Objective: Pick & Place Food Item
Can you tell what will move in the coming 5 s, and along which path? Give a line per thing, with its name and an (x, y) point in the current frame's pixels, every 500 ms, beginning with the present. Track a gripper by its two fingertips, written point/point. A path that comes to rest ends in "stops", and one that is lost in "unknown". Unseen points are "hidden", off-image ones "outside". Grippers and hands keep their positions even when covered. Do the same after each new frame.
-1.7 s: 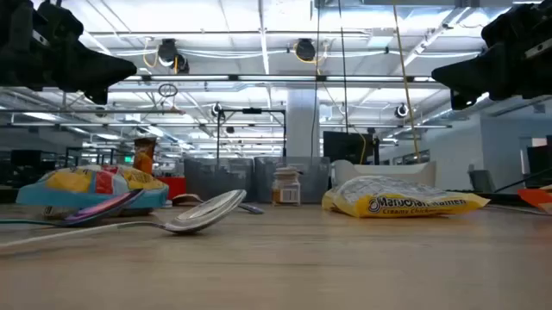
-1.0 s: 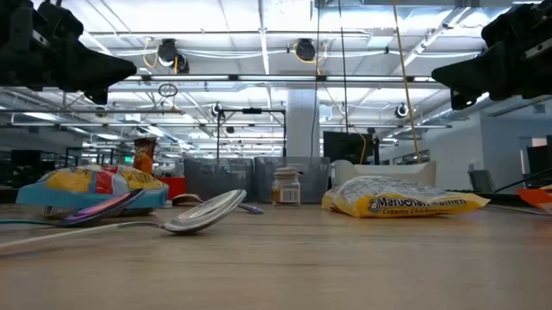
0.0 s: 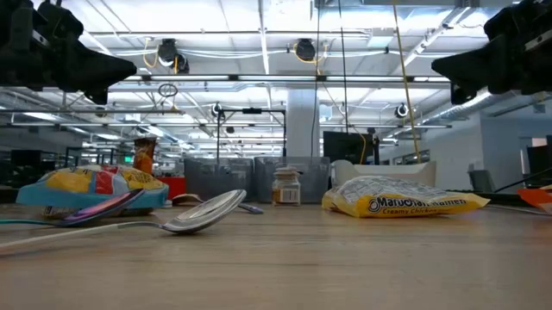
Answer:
robot's left gripper: (137, 69)/(134, 66) (137, 69)/(134, 66) (140, 52)/(137, 48) outside outside outside outside outside outside outside outside
robot's right gripper: (433, 75)/(433, 75) (417, 28)/(417, 28) (368, 8)/(368, 8) outside outside outside outside outside outside outside outside

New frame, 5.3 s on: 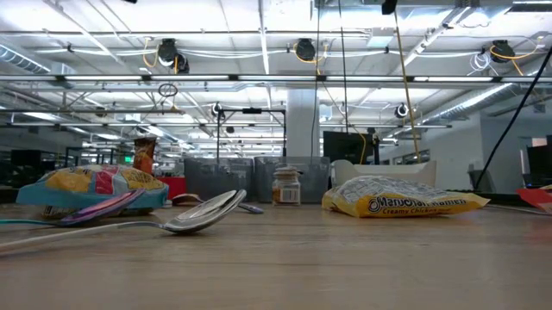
robot's left gripper: (144, 7)/outside (149, 60)/(146, 55) (157, 93)/(150, 90) (154, 120)/(147, 116) (147, 121)/(136, 116) (129, 143)/(118, 139) (143, 141)/(132, 140) (118, 125)/(121, 120) (120, 120)/(143, 117) (129, 128)/(152, 126) (131, 137)/(154, 137)
robot's right gripper: outside outside outside outside/(328, 9) (329, 3)/(331, 18) (329, 4)/(331, 19) (328, 10)/(331, 24) stops

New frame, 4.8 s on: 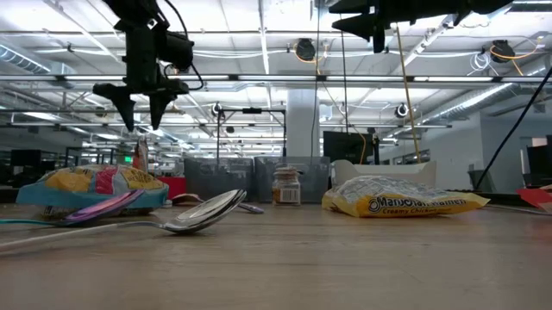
brown snack pouch: (141, 164) (141, 164) (142, 164) (132, 154) (160, 107) (193, 63) (211, 63) (228, 64) (246, 57) (262, 47) (267, 43)
robot's left gripper: (130, 133)/(154, 132) (131, 145)/(154, 146) (136, 147)/(146, 148) (133, 142)/(134, 142) (161, 88)/(161, 88) (188, 39)/(188, 39) (209, 42)/(209, 42) (221, 42)/(221, 42) (236, 33)/(236, 33) (250, 25)/(250, 25) (255, 21)/(255, 21)
robot's right gripper: (328, 12)/(331, 25) (328, 15)/(331, 28) (329, 15)/(331, 28) (329, 19)/(331, 31) (328, 13)/(331, 25) (326, 1)/(327, 13) (289, 1)/(289, 14) (271, 13)/(269, 28) (268, 11)/(265, 26) (268, 15)/(266, 30) (266, 11)/(264, 26)

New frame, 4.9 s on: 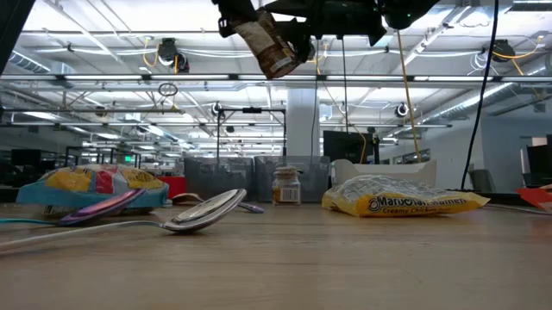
brown snack pouch: (267, 43) (268, 43) (269, 43) (269, 42) (271, 32) (275, 20) (275, 15) (272, 16) (253, 48) (258, 56) (268, 51)
robot's left gripper: (255, 21)/(255, 21) (255, 21)/(255, 21) (258, 22)/(258, 20) (250, 26)/(250, 18) (239, 19)/(239, 11) (256, 8)/(257, 0) (257, 6)/(258, 0) (255, 7)/(255, 6) (241, 32)/(241, 32) (246, 38)/(246, 38) (256, 35)/(256, 35)
robot's right gripper: (266, 11)/(264, 26) (265, 18)/(265, 19) (266, 19)/(266, 19) (268, 25)/(268, 25) (275, 3)/(275, 3) outside outside outside outside/(284, 14) (287, 4)/(285, 20) (281, 12)/(279, 28)

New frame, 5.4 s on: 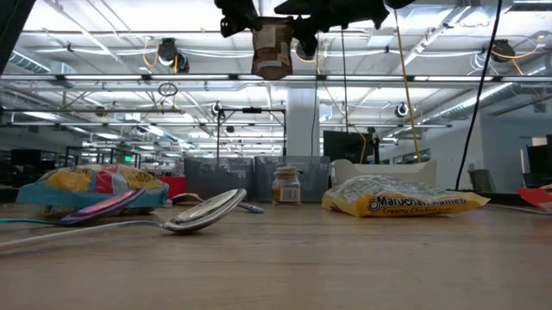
brown snack pouch: (273, 47) (271, 50) (269, 52) (265, 59) (266, 64) (269, 62) (273, 59) (278, 60) (296, 65) (332, 73) (340, 90)
robot's left gripper: (260, 30)/(260, 30) (257, 31)/(257, 30) (257, 32)/(257, 32) (255, 41)/(255, 41) (256, 45)/(256, 45) (259, 42)/(259, 42) (262, 40)/(262, 40) (260, 42)/(261, 38) (243, 33)/(246, 20) (221, 26)/(225, 13) (235, 50)/(238, 35)
robot's right gripper: (274, 16)/(272, 31) outside/(288, 8) (301, 45)/(304, 52) (286, 18)/(287, 30) (273, 28)/(275, 40) (274, 31)/(275, 41) (275, 37)/(275, 37) (278, 40)/(278, 40) (298, 38)/(298, 38) (332, 54)/(332, 54) (337, 73)/(337, 73)

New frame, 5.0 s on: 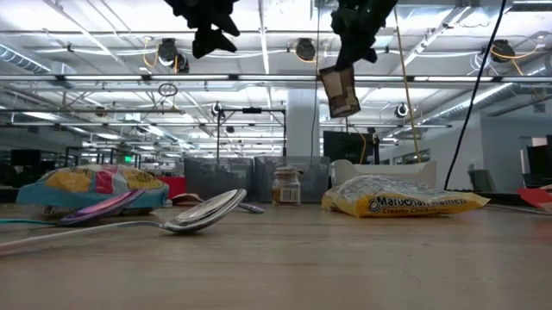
brown snack pouch: (340, 90) (354, 129) (369, 152) (382, 155) (395, 159) (401, 162) (405, 165) (406, 167) stops
robot's left gripper: (235, 50)/(238, 35) (220, 71)/(224, 56) (220, 78)/(225, 63) (229, 73)/(235, 59) stops
robot's right gripper: (337, 73)/(337, 73) (354, 110)/(354, 110) (371, 132)/(371, 132) (400, 128)/(400, 128) (398, 137)/(398, 137) (404, 142)/(404, 142) (406, 145)/(406, 145) (407, 147)/(407, 147) (409, 148)/(409, 148) (407, 148)/(410, 148) (405, 146)/(411, 146)

